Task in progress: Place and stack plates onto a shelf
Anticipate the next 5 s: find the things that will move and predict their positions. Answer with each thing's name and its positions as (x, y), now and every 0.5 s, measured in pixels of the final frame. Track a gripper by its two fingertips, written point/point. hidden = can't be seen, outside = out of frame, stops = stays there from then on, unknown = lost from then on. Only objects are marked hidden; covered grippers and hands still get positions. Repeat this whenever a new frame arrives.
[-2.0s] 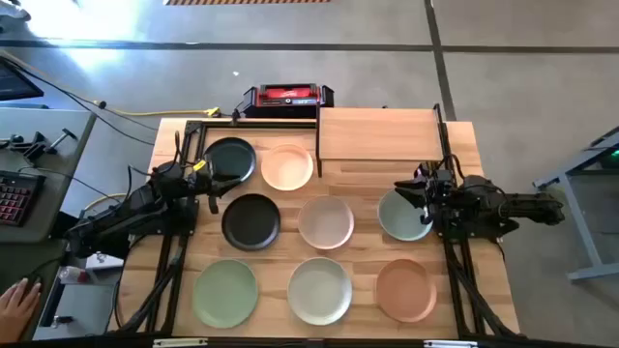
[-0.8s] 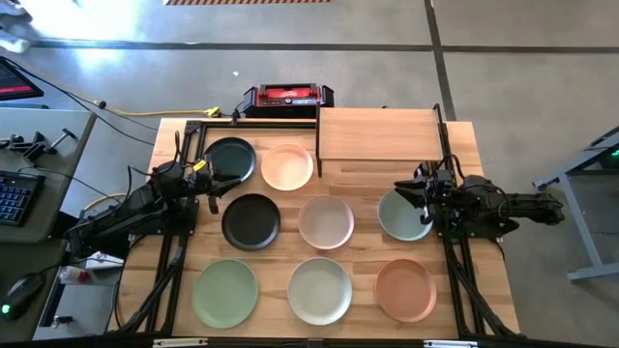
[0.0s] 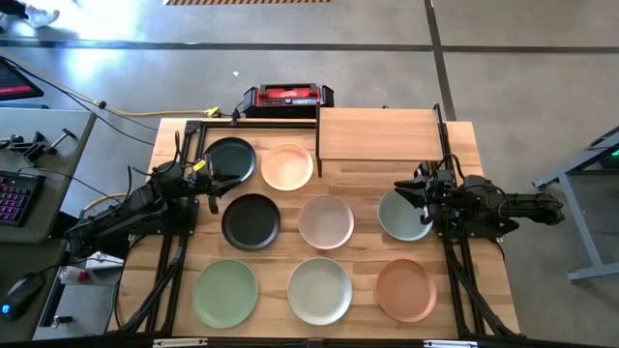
robot's left gripper: (241, 178)/(242, 182) (240, 173)/(241, 177) (240, 172)/(240, 175) (236, 161)/(236, 163) (232, 156)/(232, 157) (221, 140)/(220, 142) (236, 137)/(236, 139) (241, 144)/(242, 147) (242, 149)/(243, 152) stops
robot's right gripper: (396, 188)/(395, 184) (396, 188)/(395, 184) (396, 188)/(395, 184) (398, 186)/(397, 183) (403, 182)/(402, 179) (411, 170)/(411, 166) (408, 168)/(409, 165) (392, 188)/(395, 182) (382, 204)/(388, 198) (380, 216)/(386, 211) (381, 227)/(387, 221)

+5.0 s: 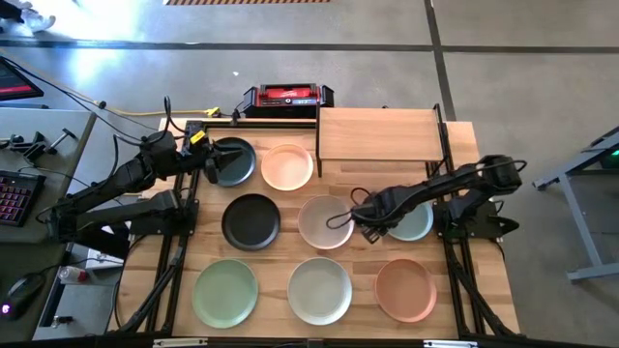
light blue plate: (405, 214) (405, 214) (405, 215) (403, 211) (396, 211) (381, 201) (371, 185) (394, 134) (397, 131) (400, 127) (403, 124)
robot's right gripper: (381, 227)/(387, 221) (381, 230)/(387, 225) (380, 230)/(383, 227) (386, 230)/(386, 230) (382, 232)/(382, 232) (377, 220)/(377, 220) (377, 206)/(377, 206) (393, 162)/(393, 162) (403, 150)/(403, 150) (398, 149)/(398, 149) (396, 144)/(396, 144)

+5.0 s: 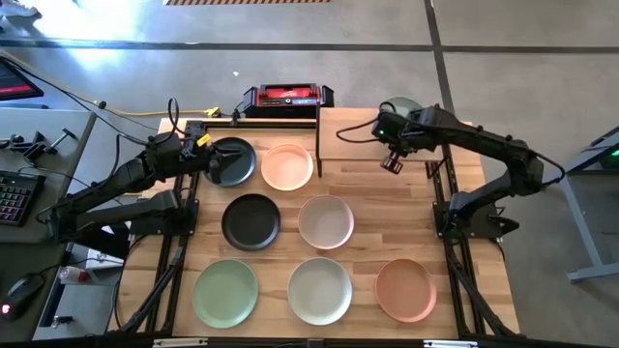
light blue plate: (403, 124) (409, 127) (412, 130) stops
robot's left gripper: (240, 152)/(242, 155) (240, 152)/(242, 155) (240, 152)/(242, 155) (240, 152)/(242, 155) (241, 155)/(243, 157) (254, 162)/(255, 165) (269, 165)/(270, 169) (280, 177)/(280, 182) (286, 185)/(287, 189) stops
robot's right gripper: (396, 144)/(396, 144) (399, 148)/(399, 148) (399, 150)/(399, 150) (397, 150)/(399, 147) (396, 151)/(399, 147) (390, 165)/(393, 161) (383, 176)/(386, 171) (381, 179)/(383, 175) stops

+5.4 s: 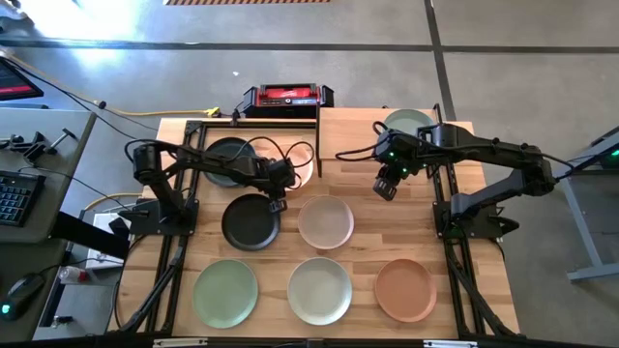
peach plate: (287, 167) (283, 167) (278, 160) (268, 144) (280, 142) (283, 148) (288, 159) (292, 166) stops
robot's left gripper: (283, 188)/(283, 192) (283, 190)/(284, 190) (285, 188)/(285, 188) (275, 170)/(275, 170) (280, 174)/(280, 174) (273, 177)/(272, 177) (273, 188)/(273, 188) (274, 189)/(273, 189) (280, 190)/(280, 190) (280, 190)/(280, 191) (281, 192)/(279, 197)
robot's right gripper: (377, 178)/(380, 174) (377, 178)/(380, 174) (377, 178)/(380, 174) (377, 178)/(380, 174) (366, 177)/(372, 170) (335, 151)/(339, 146) (331, 154)/(337, 150) (324, 163)/(330, 159) (322, 158)/(327, 154) stops

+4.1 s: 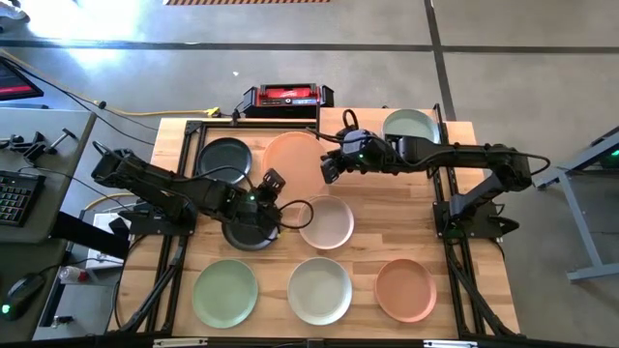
peach plate: (295, 165) (295, 167) (296, 168) (329, 156) (363, 139) (388, 126) (400, 125) (405, 129) (404, 127) (412, 125) (411, 125)
robot's left gripper: (280, 190)/(280, 190) (280, 189)/(280, 191) (281, 191)/(279, 197) (275, 184)/(275, 192) (268, 168)/(269, 176) (263, 149)/(265, 156) (258, 136)/(260, 143) (254, 130)/(257, 137) stops
robot's right gripper: (323, 157)/(327, 154) (324, 157)/(325, 157) (326, 157)/(326, 157) (348, 144)/(348, 144) (393, 129)/(393, 129) (421, 118)/(421, 118) (432, 119)/(432, 119) (433, 130)/(433, 130) (428, 133)/(428, 133) (441, 133)/(441, 133) (438, 135)/(438, 135)

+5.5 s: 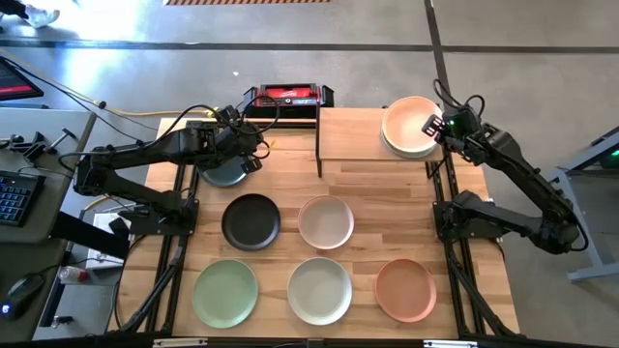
peach plate: (411, 125) (407, 130) (405, 131) (403, 131) (403, 131) (403, 131) (403, 130) (403, 131) stops
robot's right gripper: (438, 134)/(438, 134) (435, 136)/(435, 136) (432, 138)/(432, 138) (431, 139)/(431, 139) (431, 138)/(432, 138) (433, 138)/(433, 138) (432, 136)/(432, 136) (430, 137)/(431, 137) (427, 135)/(433, 139) (419, 140)/(424, 142) (415, 148)/(421, 150)

